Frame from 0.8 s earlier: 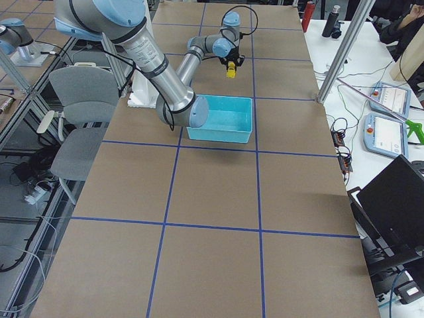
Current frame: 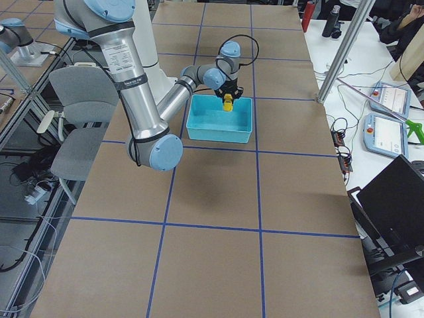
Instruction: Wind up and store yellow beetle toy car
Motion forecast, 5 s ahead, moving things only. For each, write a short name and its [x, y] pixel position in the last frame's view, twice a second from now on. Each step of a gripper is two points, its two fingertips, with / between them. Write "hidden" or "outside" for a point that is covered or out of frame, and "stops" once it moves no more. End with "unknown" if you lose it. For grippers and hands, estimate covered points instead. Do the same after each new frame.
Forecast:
yellow beetle toy car: [227, 103] [224, 112] [221, 120] stops
robot's right gripper: [224, 102]/[233, 103] [218, 117]/[226, 117] [216, 118]/[226, 119] [219, 105]/[236, 108] [249, 100]/[261, 112] [266, 139]/[271, 155] [257, 167]/[258, 186] [249, 183]/[250, 204] [246, 194]/[246, 216] [244, 198]/[242, 222] [243, 198]/[241, 222]

